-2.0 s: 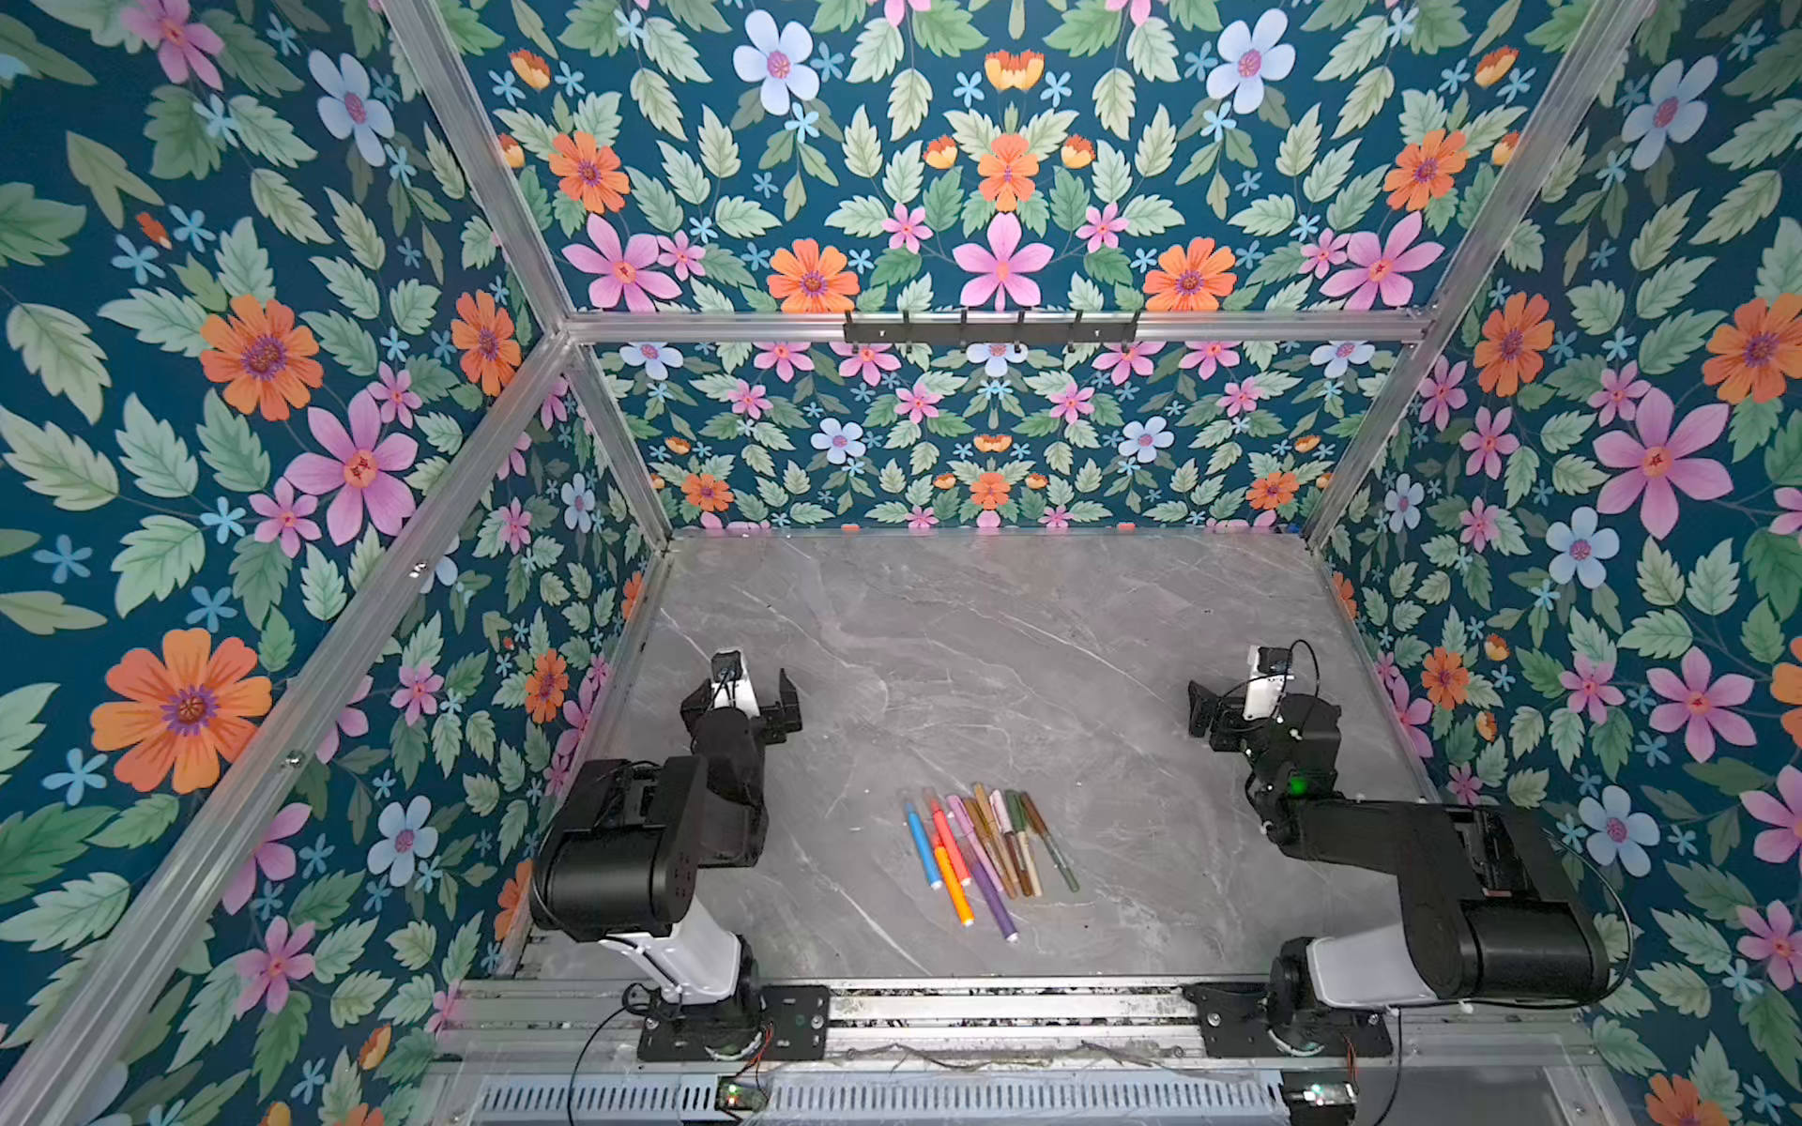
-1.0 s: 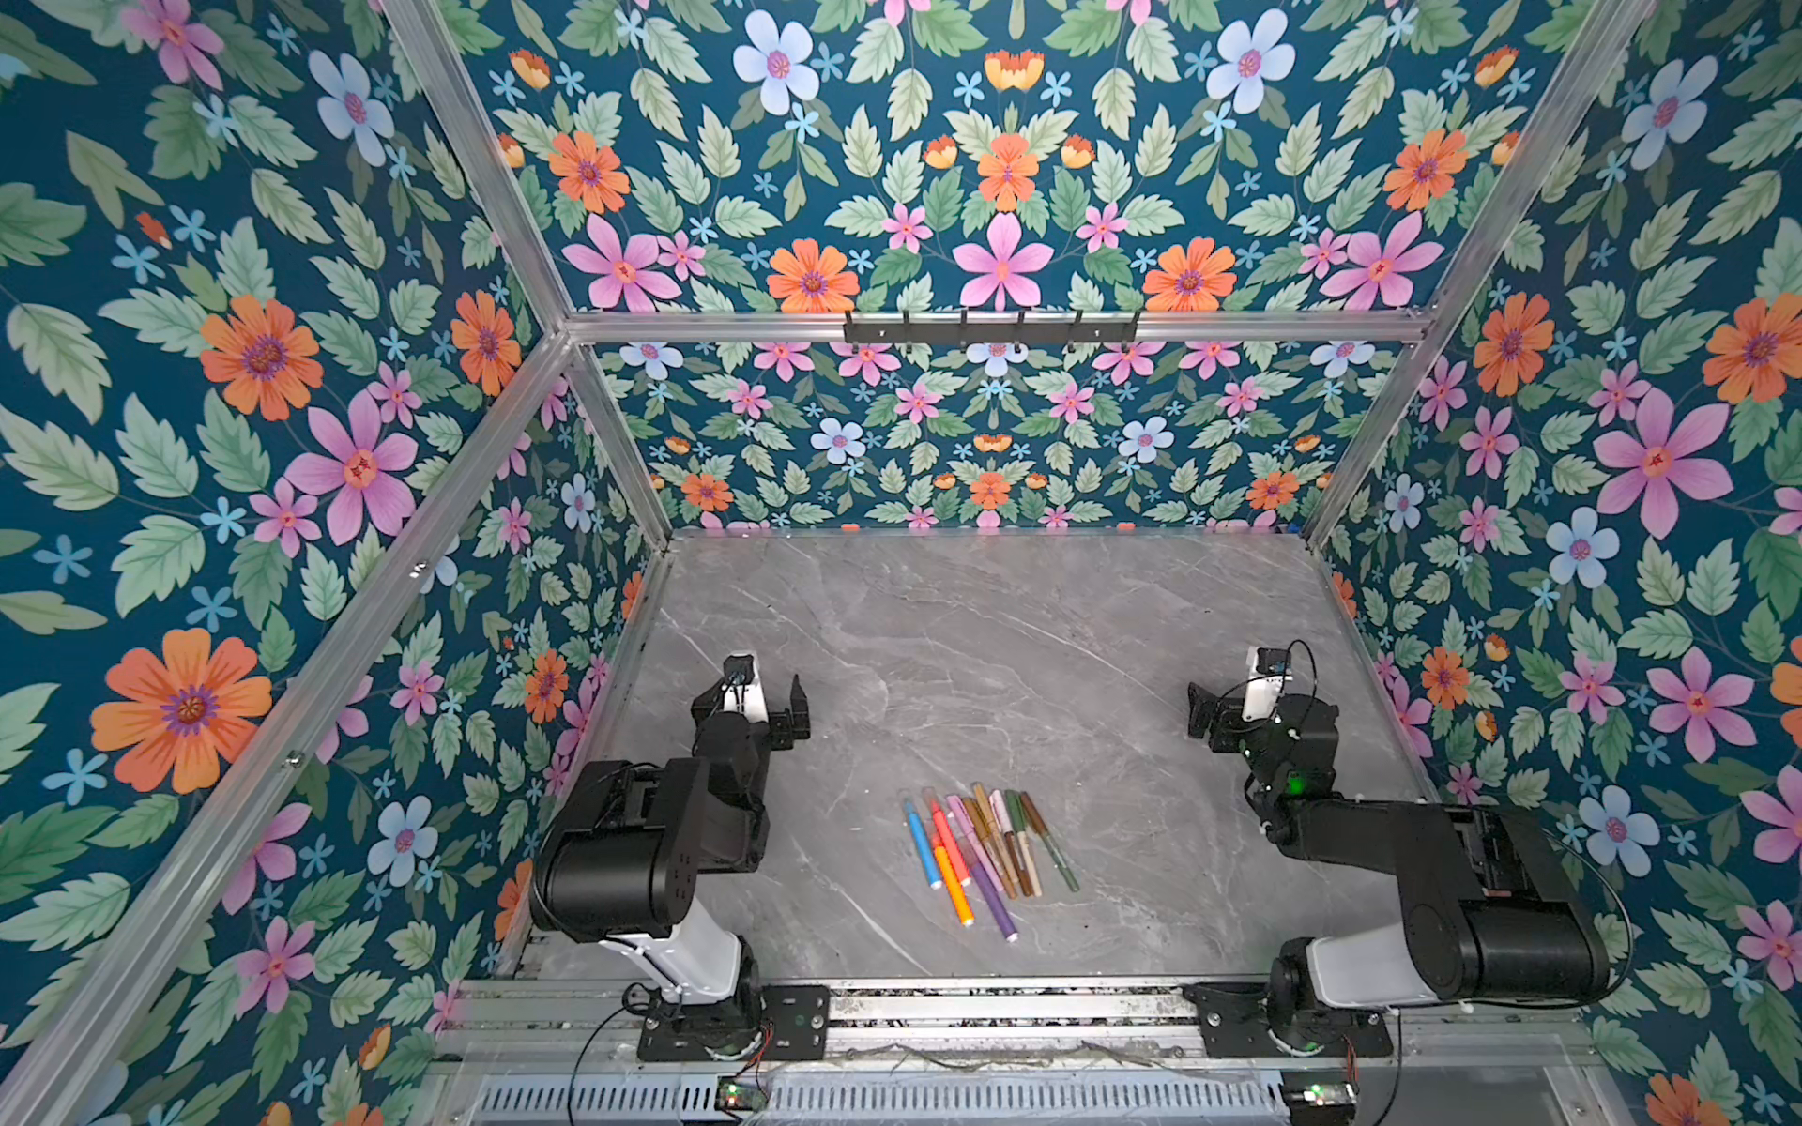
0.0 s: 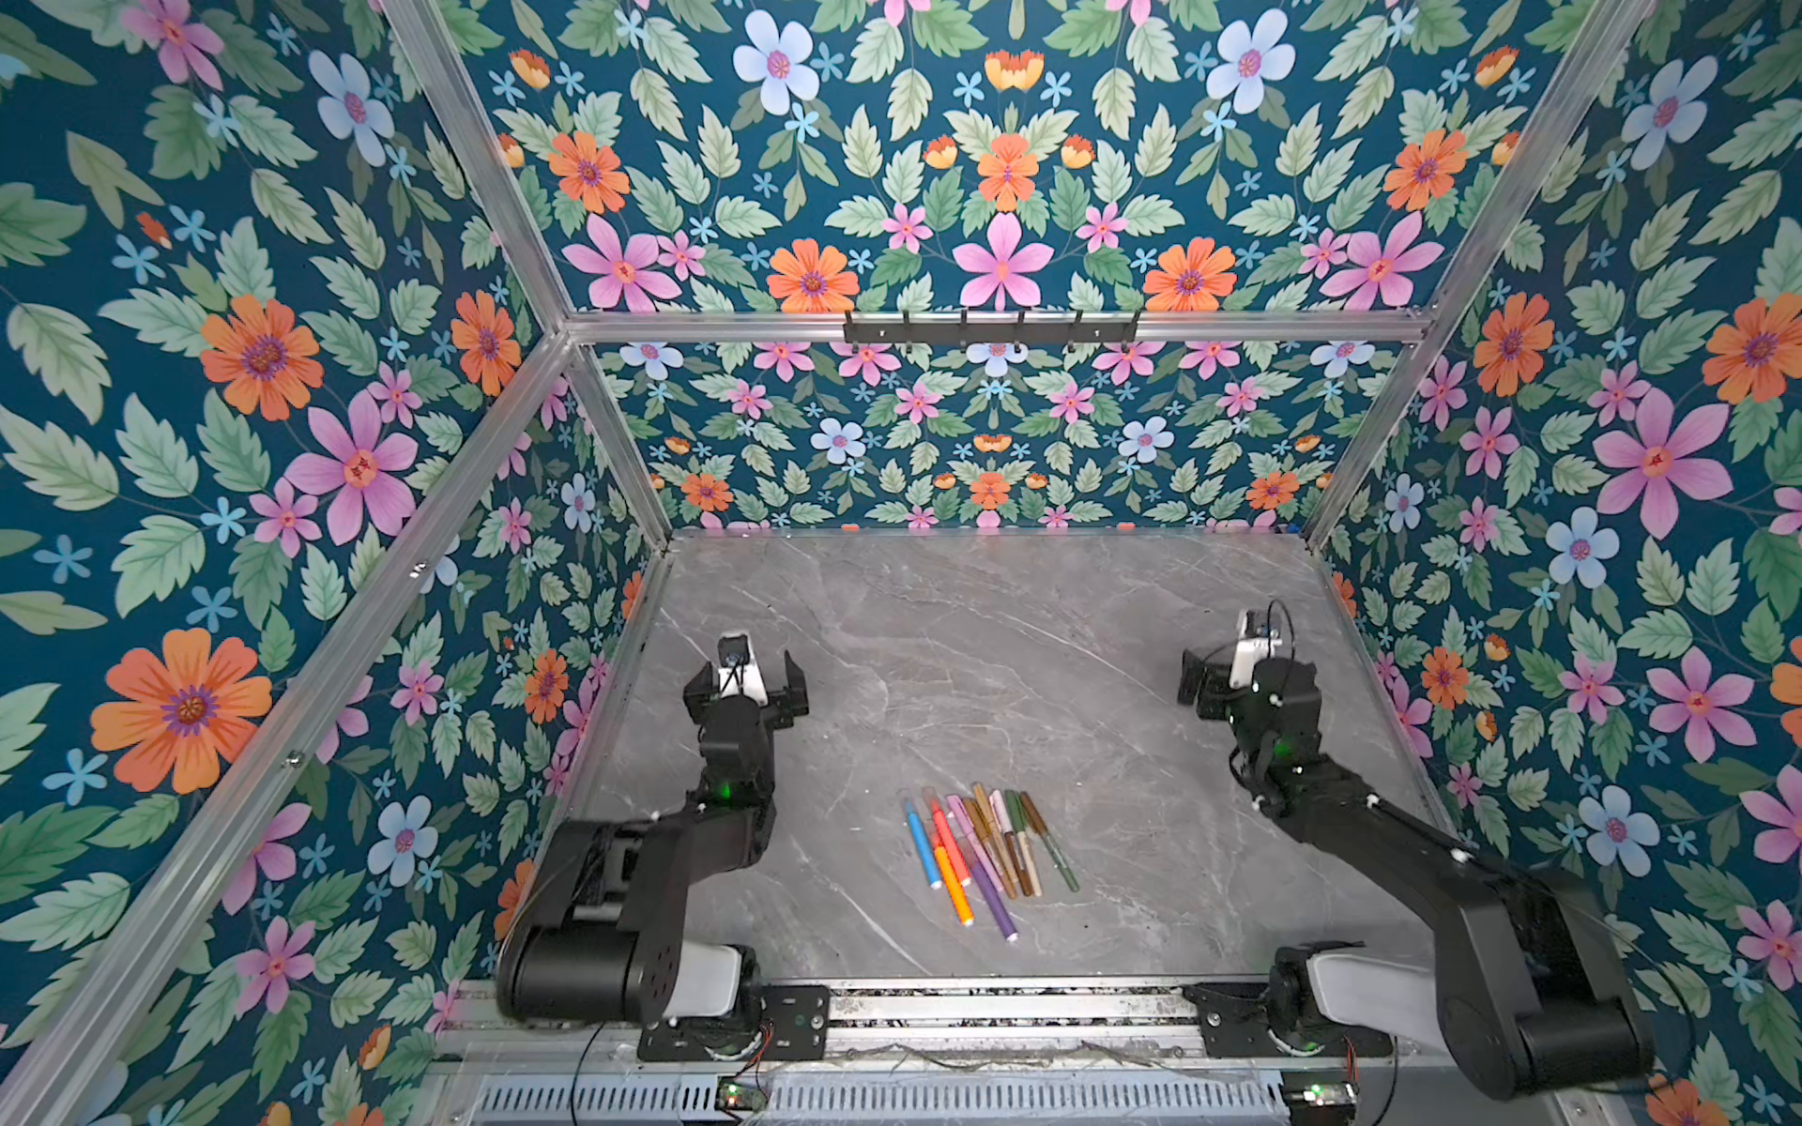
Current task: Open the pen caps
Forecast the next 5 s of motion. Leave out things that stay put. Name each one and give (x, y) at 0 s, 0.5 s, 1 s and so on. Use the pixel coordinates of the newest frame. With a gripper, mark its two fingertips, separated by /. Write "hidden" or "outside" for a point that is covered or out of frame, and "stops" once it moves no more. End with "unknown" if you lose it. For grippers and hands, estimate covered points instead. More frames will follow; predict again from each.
brown pen cap: (1033, 814) (1033, 814) (1033, 814) (1033, 814) (1033, 814) (1038, 797) (1041, 793) (1044, 791) (1053, 768) (1059, 771) (1014, 687)
robot's left gripper: (707, 665)/(779, 655) (853, 690)/(928, 704) (849, 754)/(903, 753) (876, 735)/(943, 733) (849, 734)/(915, 732) (924, 754)/(976, 753) (1010, 776)/(1037, 771) (1034, 779)/(1045, 776) (1051, 780)/(1054, 779) (1044, 770)/(1047, 769) (1014, 671)/(1018, 669)
robot's right gripper: (1192, 654)/(1263, 660) (1147, 713)/(1199, 732) (1099, 885)/(1125, 881) (1067, 872)/(1082, 869) (1062, 877)/(1076, 873) (1068, 865)/(1074, 863) (1052, 874)/(1060, 872) (1045, 869)/(1053, 867) (1039, 850)/(1060, 846) (1044, 847)/(1049, 846) (1077, 877)/(1082, 876)

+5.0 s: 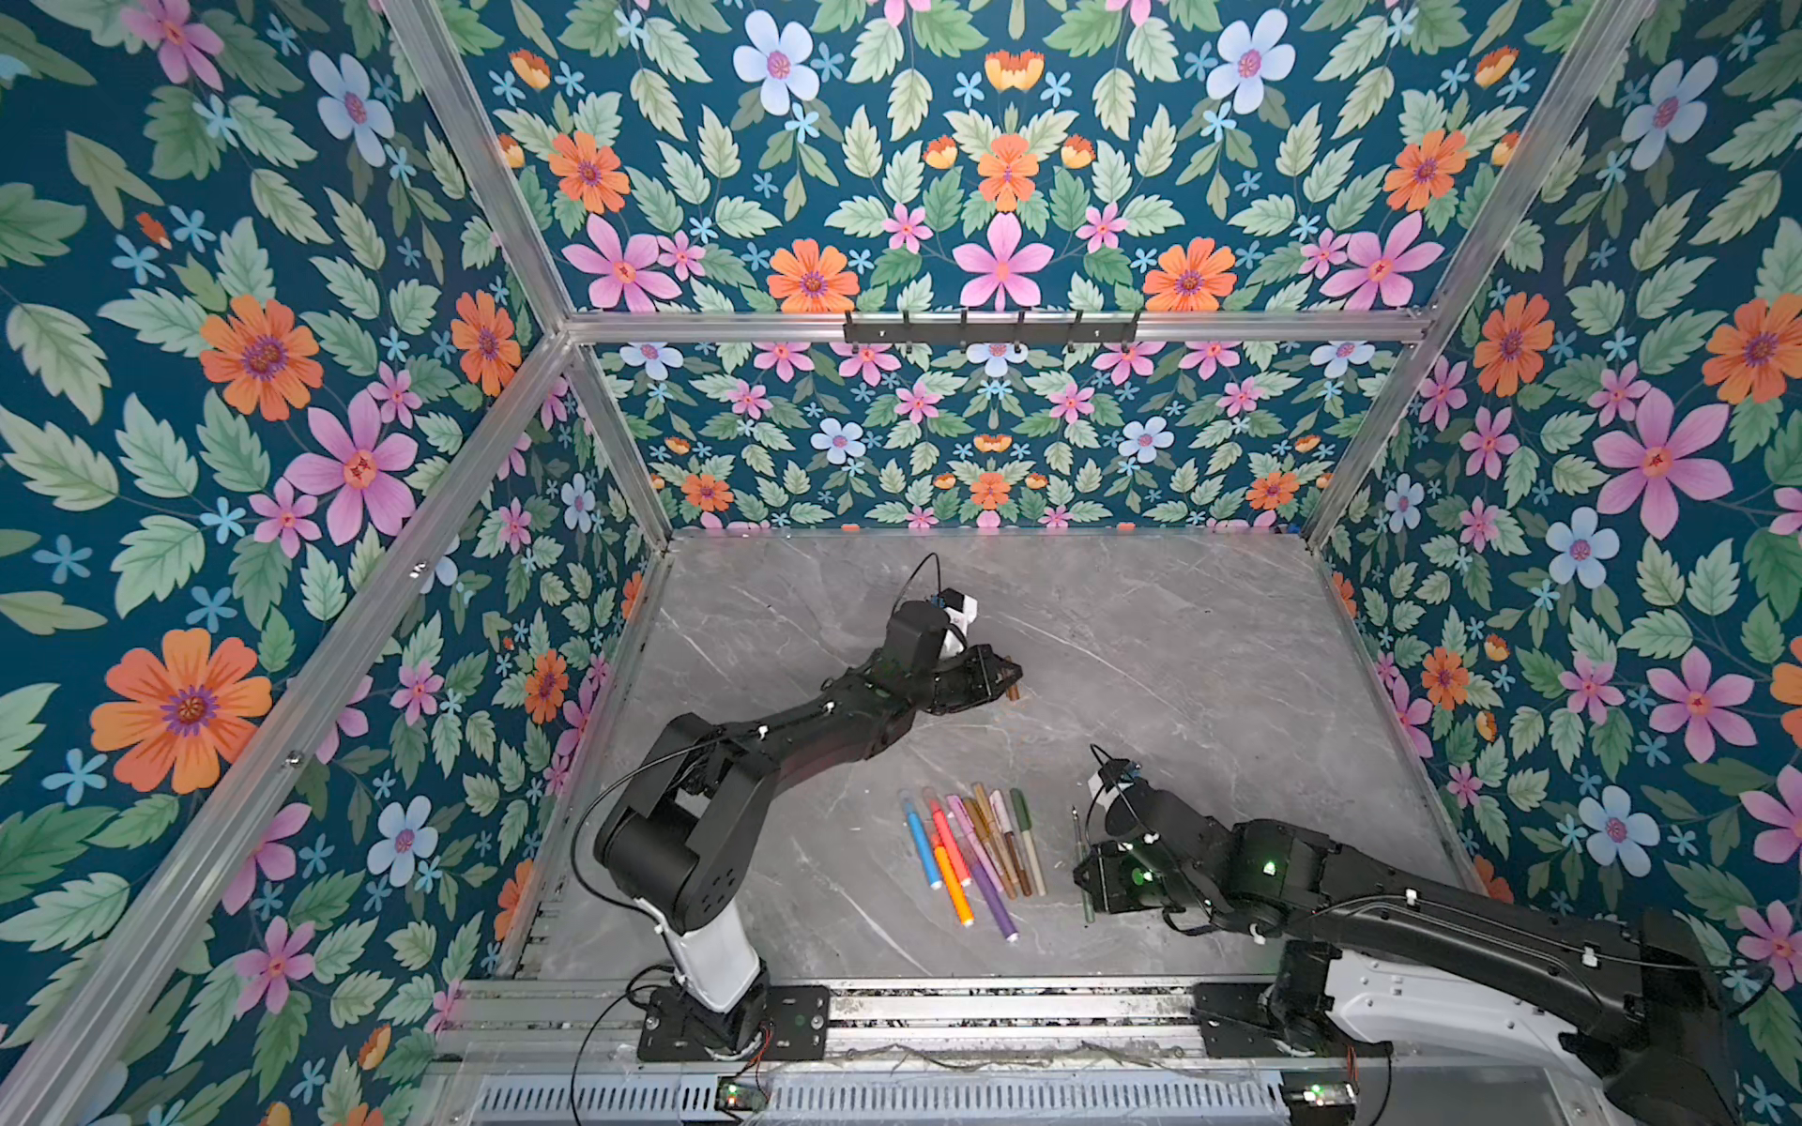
pale green pen body: (1081, 867) (1090, 872) (1094, 868) (1114, 774) (1089, 708) stops
brown pen cap: (1014, 687) (975, 718) stops
robot's left gripper: (1014, 671)/(1018, 669) (974, 712)/(979, 712) (968, 711)/(987, 710) (931, 683)/(965, 684) (860, 753)/(899, 755) (878, 761)/(915, 761) (884, 763)/(919, 762) (867, 766)/(920, 749) (858, 741)/(904, 712) (823, 763)/(868, 727) (822, 758)/(871, 724)
robot's right gripper: (1077, 877)/(1082, 876) (1087, 884)/(1092, 884) (1088, 882)/(1093, 881) (1129, 769)/(1134, 770) (1086, 711)/(1090, 711) (1081, 712)/(1094, 713) (1078, 712)/(1102, 713) (1063, 830)/(1088, 824) (1030, 870)/(1053, 863) (1029, 872)/(1049, 866) (1032, 869)/(1035, 869)

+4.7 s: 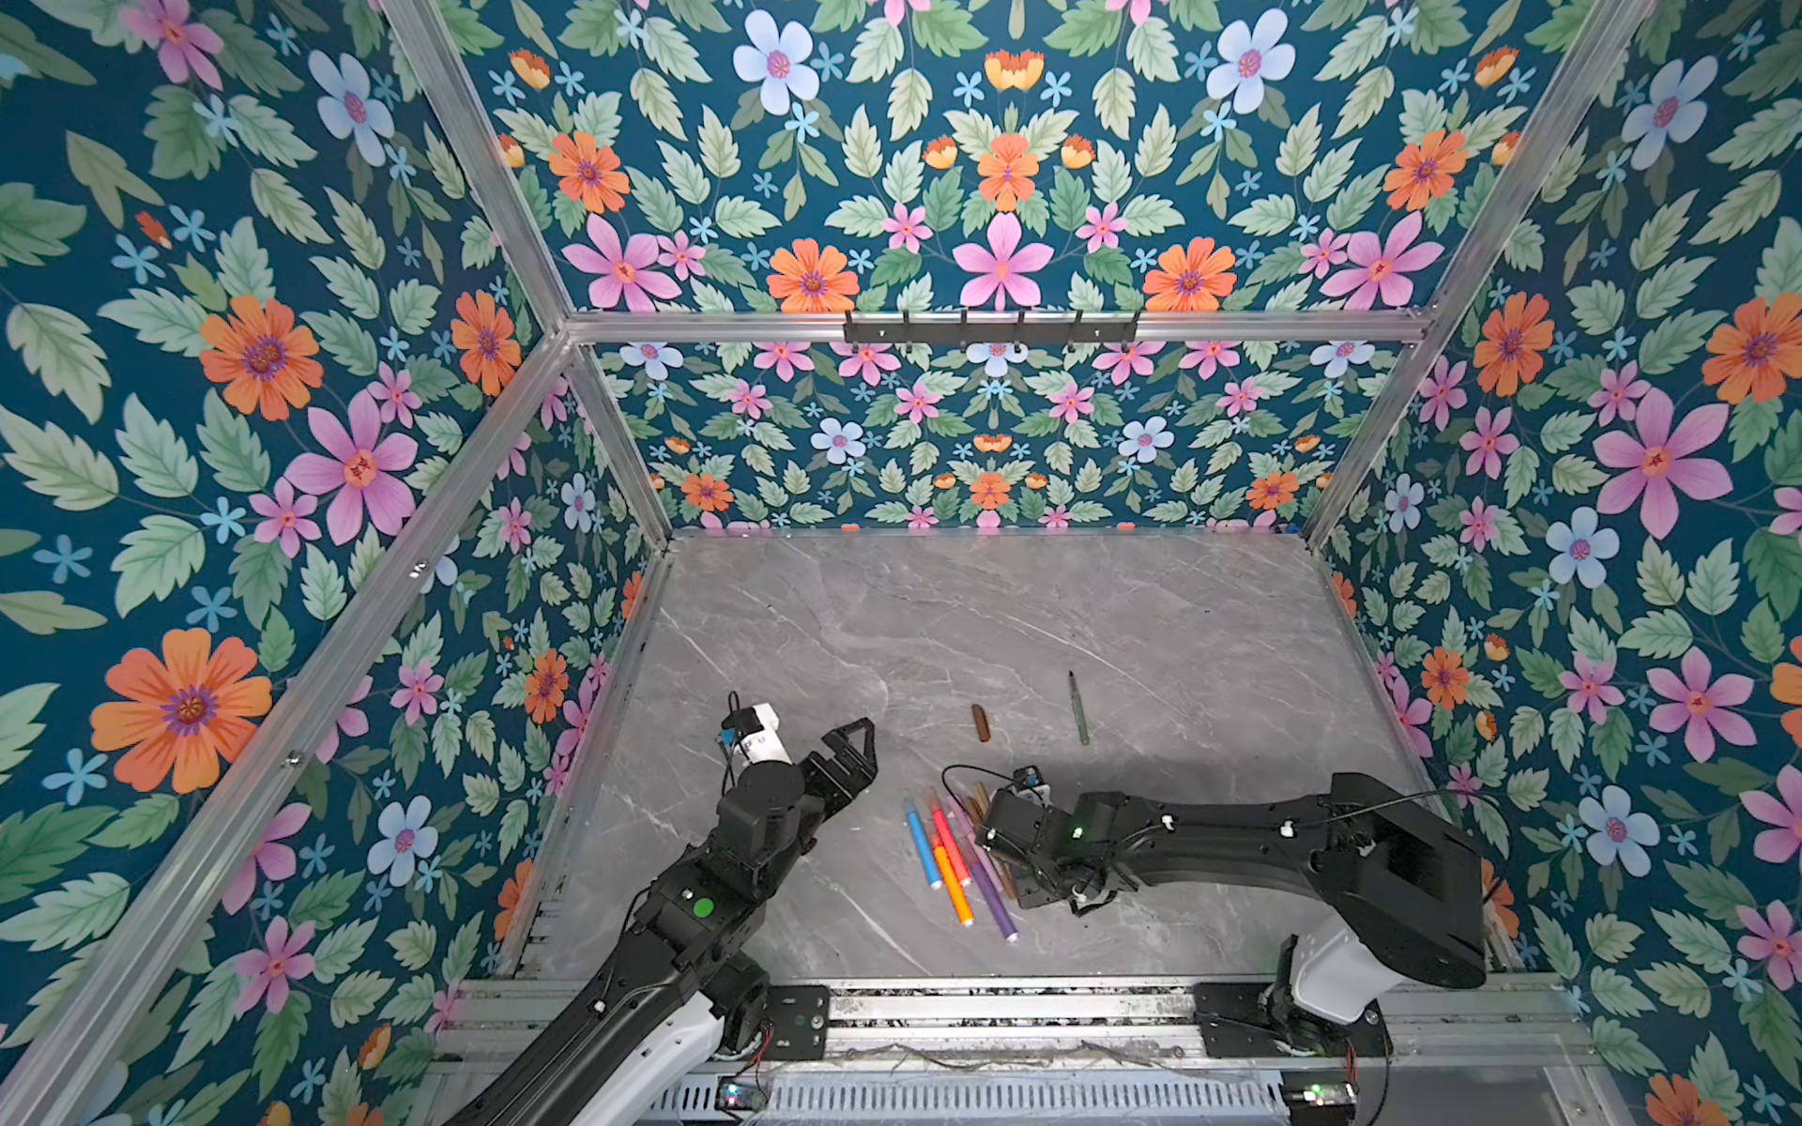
cream pen body: hidden hidden (1069, 780) (1056, 779) (1065, 778) (1066, 768) (1061, 759) (1053, 742) (1068, 735) (1086, 753) (1070, 729)
green pen cap: hidden hidden (1056, 739) (1044, 738) (1059, 735) (1062, 728) (1054, 723) (1044, 707) (1058, 704) (1080, 723) (1059, 694)
robot's left gripper: (822, 760)/(868, 725) (853, 748)/(898, 724) (964, 724)/(1002, 712) (1024, 733)/(1056, 725) (1060, 730)/(1067, 728) (1070, 730)/(1074, 729) (1063, 715)/(1067, 713) (1028, 683)/(1032, 681) (1066, 693)/(1070, 691) (1085, 722)/(1089, 720) (1065, 689)/(1069, 687)
robot's right gripper: (1032, 875)/(1050, 870) (1052, 860)/(1055, 859) (1070, 788)/(1073, 788) (1059, 804)/(1061, 804) (1070, 798)/(1072, 798) (1068, 796)/(1084, 797) (1066, 796)/(1069, 796) (1074, 838)/(1077, 839) (1060, 821)/(1090, 825) (1070, 801)/(1094, 804) (1067, 791)/(1071, 791)

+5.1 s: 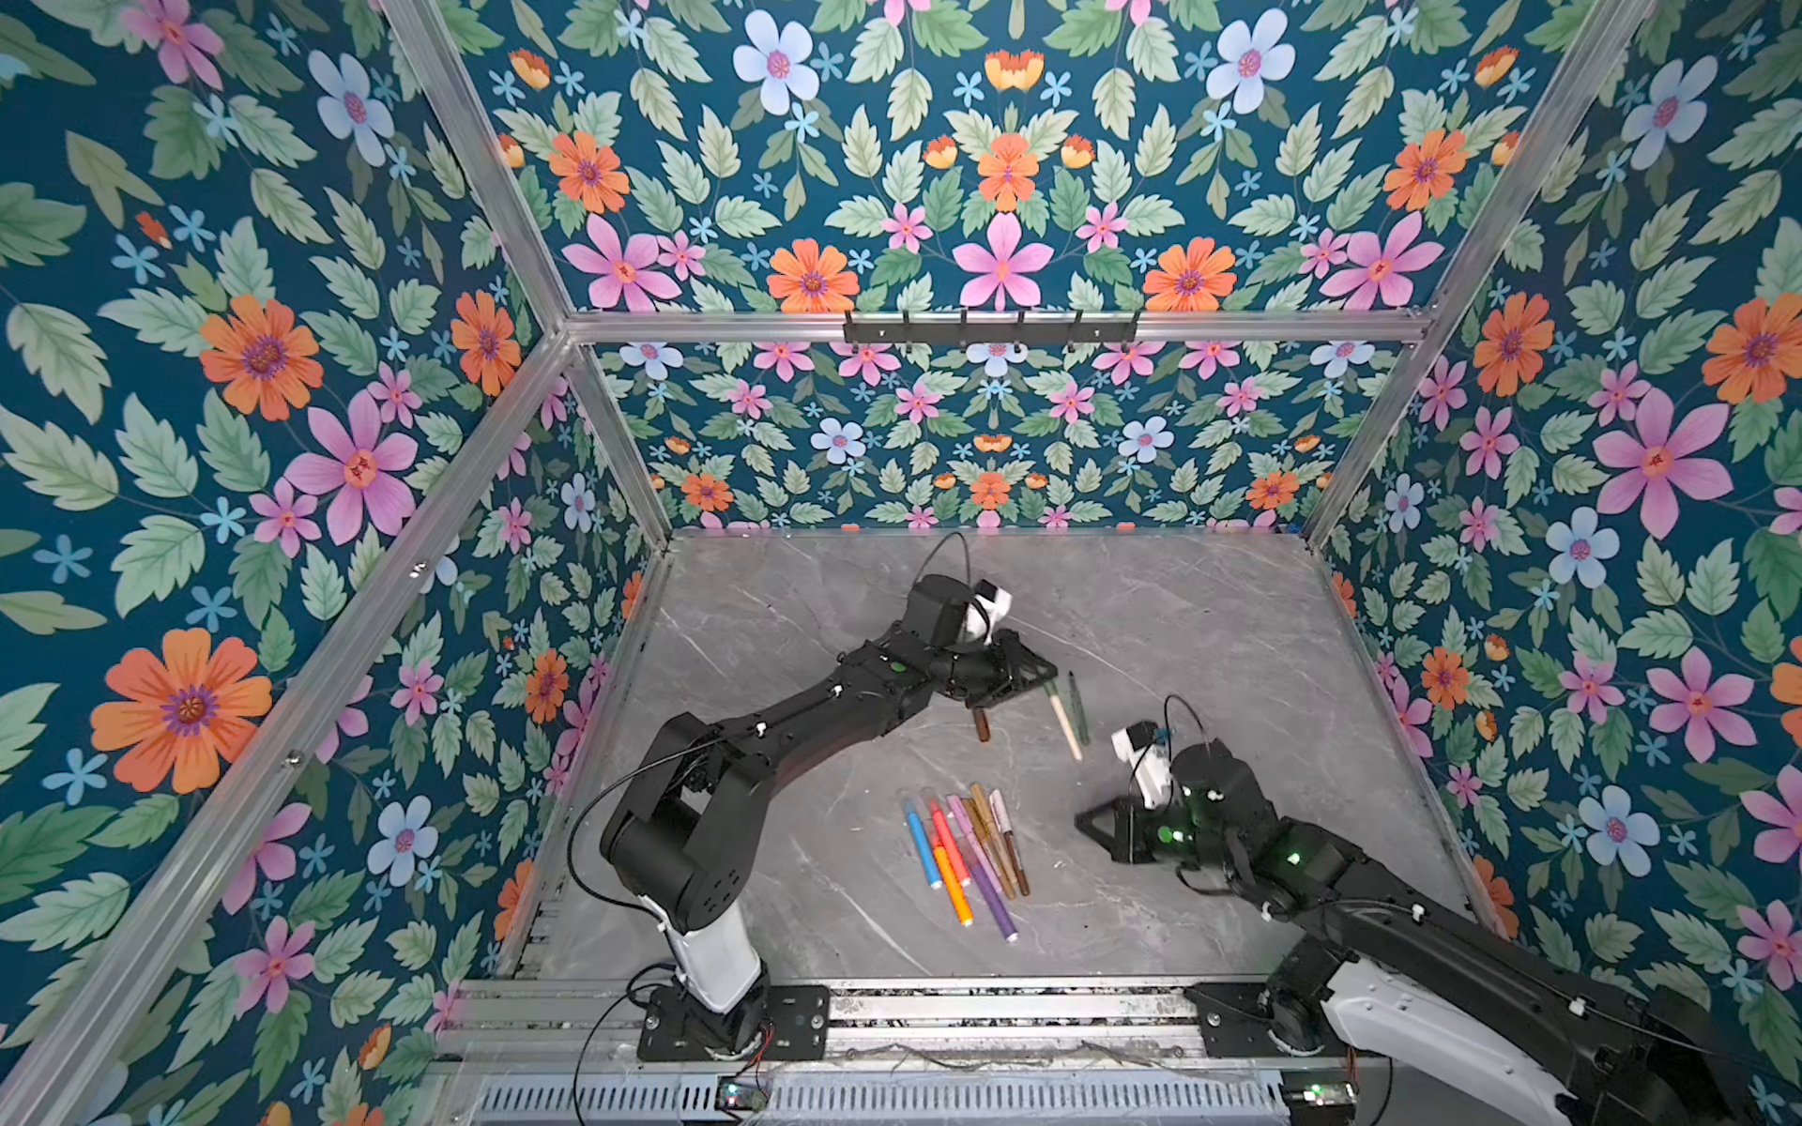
cream pen body: (1062, 715) (1027, 720) (1031, 751) (1075, 797) (1083, 831) (1091, 853) stops
green pen cap: (1048, 678) (1013, 683) (1021, 712) (1066, 754) (1032, 702) (961, 714) (949, 733) (953, 734) (959, 732) stops
robot's left gripper: (1050, 675)/(1054, 672) (1011, 671)/(1016, 669) (1002, 695)/(1007, 693) (1079, 760)/(1083, 759) (1049, 702)/(1054, 700) (964, 708)/(969, 707) (951, 733)/(956, 732) (957, 729)/(970, 726) stops
robot's right gripper: (1074, 817)/(1078, 817) (1099, 873)/(1100, 874) (1095, 875)/(1108, 878) (1055, 817)/(1086, 820) (1054, 821)/(1058, 820) (1074, 865)/(1079, 865) stops

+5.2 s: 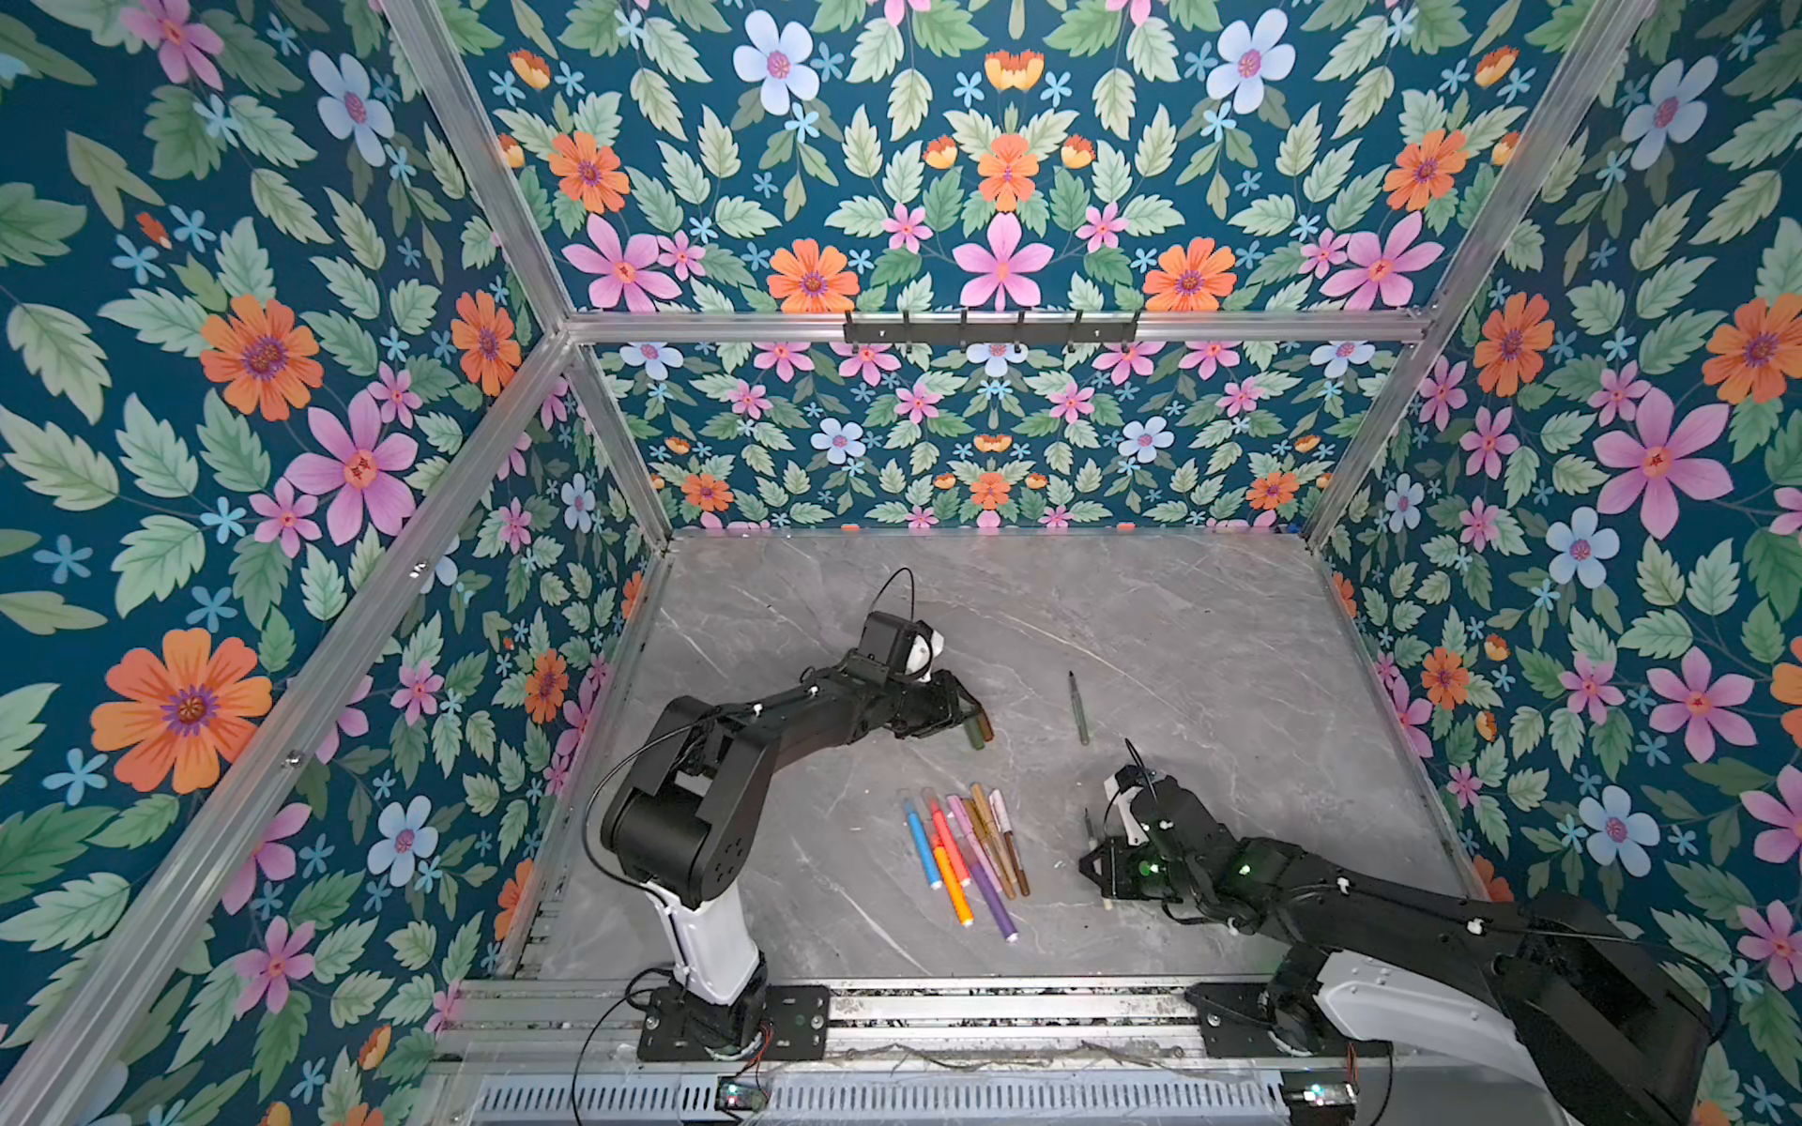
pale green pen body: (1078, 707) (1078, 707) (1078, 707) (1078, 707) (1078, 707) (1072, 707) (1052, 709) (1029, 712) stops
cream pen body: (1095, 859) (1109, 853) (1123, 774) (1116, 707) (1106, 697) (1083, 704) (1064, 708) (1045, 709) stops
robot's left gripper: (962, 714)/(979, 708) (879, 678)/(914, 674) (819, 717)/(862, 718) (808, 725)/(855, 729) (809, 725)/(857, 729) (810, 725)/(857, 729) (808, 725)/(855, 729) (787, 714)/(837, 718) (796, 742)/(841, 746) (805, 747)/(850, 752) (818, 753)/(862, 761)
robot's right gripper: (1081, 867)/(1087, 867) (1092, 864)/(1098, 865) (1156, 754)/(1161, 756) (1103, 710)/(1107, 712) (1093, 704)/(1097, 705) (1089, 703)/(1104, 708) (1100, 693)/(1119, 700) (1029, 859)/(1052, 850) (1018, 874)/(1038, 868) (1023, 866)/(1038, 863) (1018, 850)/(1021, 849)

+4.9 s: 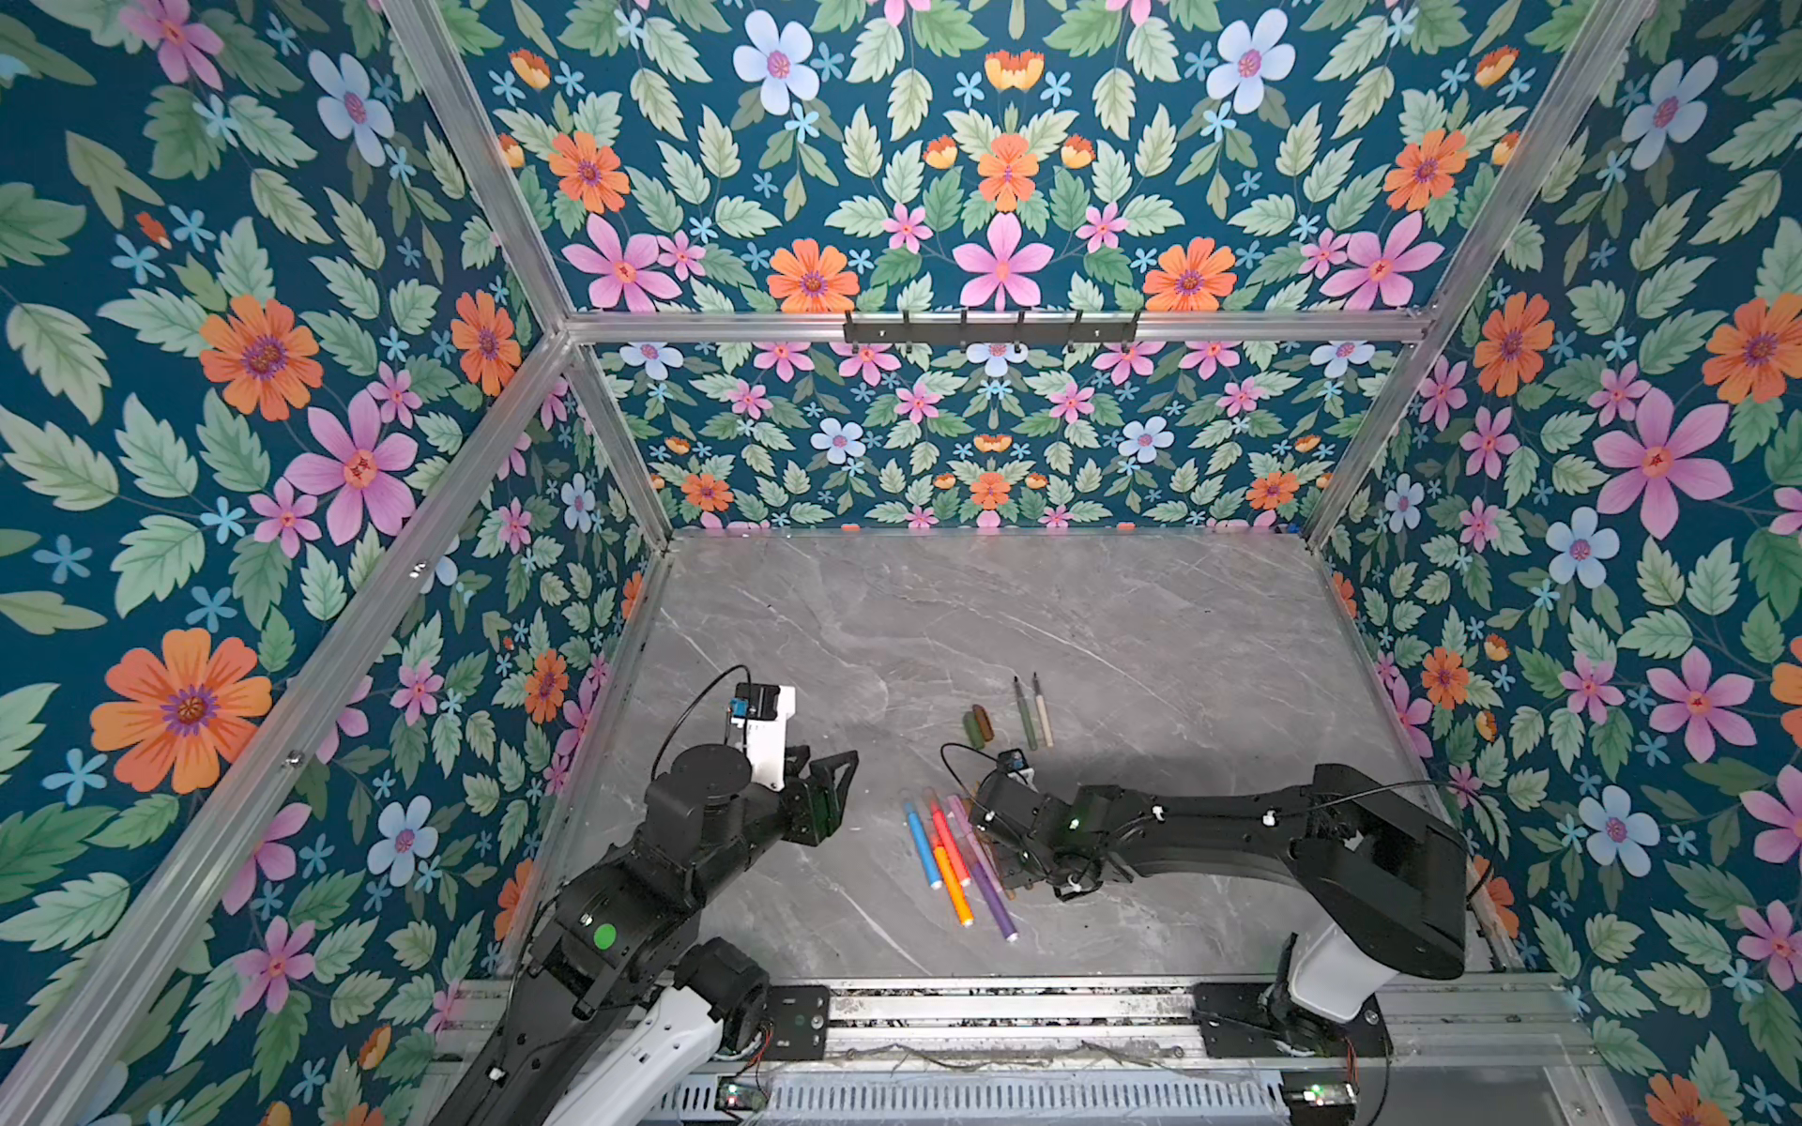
brown pen body: (1011, 853) (1041, 825) (1060, 829) (1072, 855) (1085, 872) (1103, 854) (1121, 836) (1113, 852) (1130, 840) (1126, 802) (1098, 760)
pale pink pen cap: hidden (1033, 774) (1041, 787) (1054, 808) (1069, 821) (1090, 803) (1112, 785) (1090, 733) (1022, 704) (976, 706) (965, 719)
robot's left gripper: (813, 752)/(858, 758) (897, 743)/(931, 747) (992, 683)/(1026, 690) (988, 722)/(1021, 724) (1061, 756)/(1089, 756) (1098, 764)/(1121, 763) (1119, 768)/(1122, 768) (1116, 766)/(1119, 766) (1039, 668)/(1043, 667) (957, 703)/(961, 702) (951, 731)/(955, 730)
robot's right gripper: (1019, 853)/(1021, 852) (1035, 839)/(1038, 838) (1058, 828)/(1061, 827) (1069, 862)/(1072, 862) (1091, 874)/(1094, 874) (1120, 839)/(1124, 838) (1117, 838)/(1120, 837) (1106, 846)/(1110, 846) (1116, 881)/(1120, 882) (1118, 750)/(1122, 752) (1079, 702)/(1082, 703)

